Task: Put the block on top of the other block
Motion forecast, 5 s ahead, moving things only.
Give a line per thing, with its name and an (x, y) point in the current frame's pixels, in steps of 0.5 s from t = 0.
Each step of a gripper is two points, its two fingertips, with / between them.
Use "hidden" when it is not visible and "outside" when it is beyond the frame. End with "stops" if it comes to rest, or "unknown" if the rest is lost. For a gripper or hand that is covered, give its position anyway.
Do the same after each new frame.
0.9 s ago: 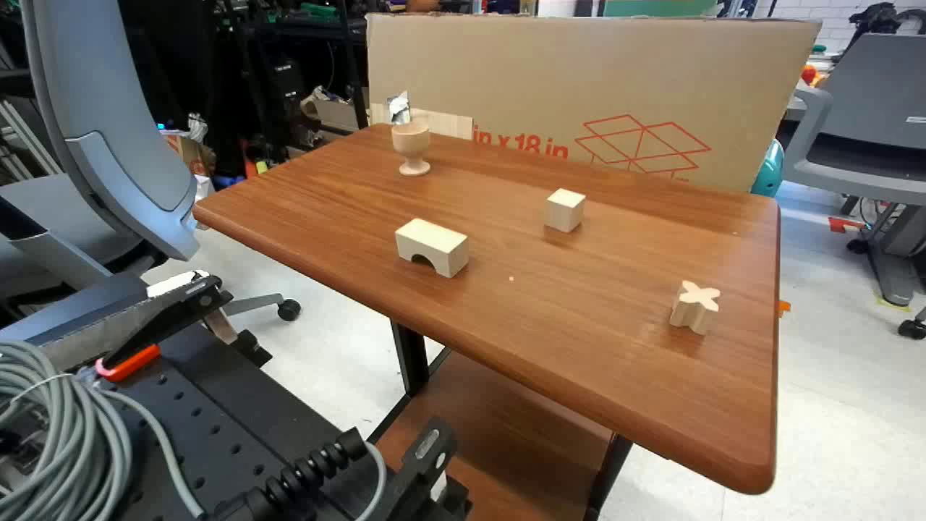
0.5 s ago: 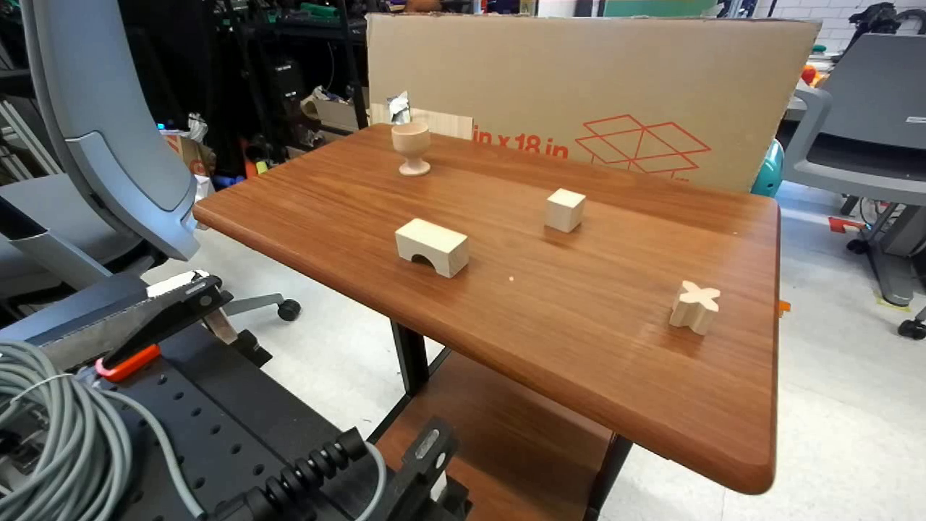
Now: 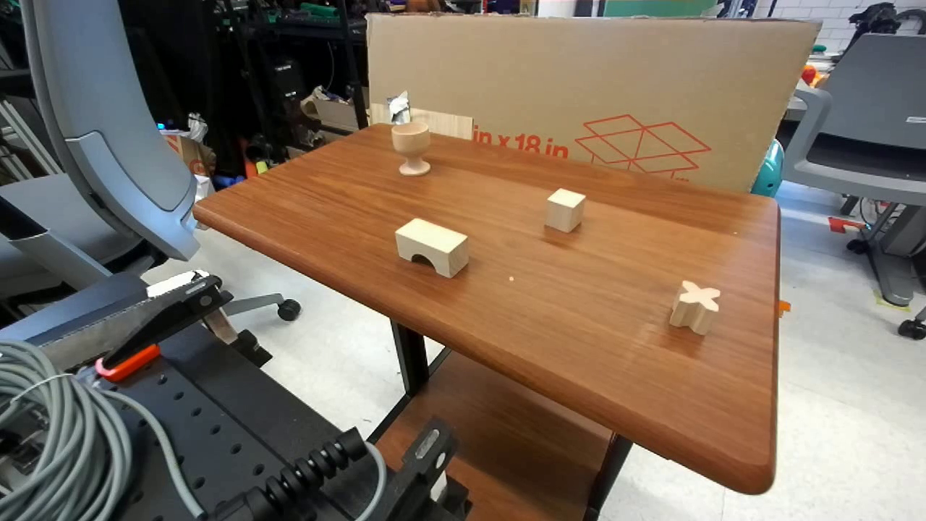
wooden cube block: (564, 210) (564, 210) (564, 210) (564, 210) (564, 210) (564, 210) (564, 210) (553, 204) (528, 193) (487, 188) (431, 205)
gripper: outside outside outside (533, 140)/(432, 112) (566, 196)/(480, 169) (593, 208)/(512, 186) (595, 217)/(534, 200) (580, 214)/(552, 206) (555, 201)/(523, 192) (514, 191)/(480, 180) (447, 216)/(417, 203)

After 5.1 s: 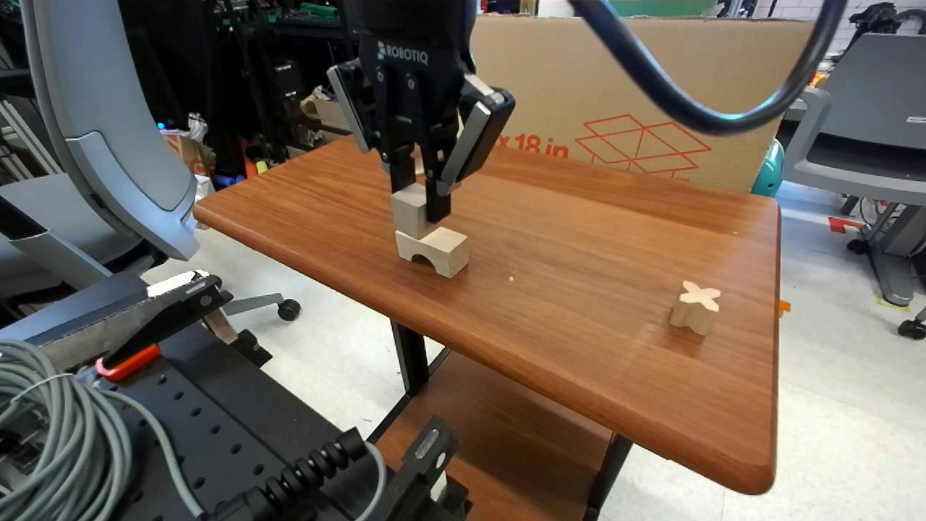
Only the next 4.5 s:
wooden cube block: (415, 211) (415, 216) (414, 221) (415, 211) (431, 204) (439, 211) (438, 215) stops
gripper: (437, 219)/(408, 206) (433, 232)/(405, 221) (433, 227)/(406, 217) (434, 215)/(406, 206) (452, 209)/(423, 201) (461, 215)/(432, 206) (459, 217)/(431, 208) (455, 225)/(427, 215) (467, 185)/(402, 165) (465, 63)/(378, 50)

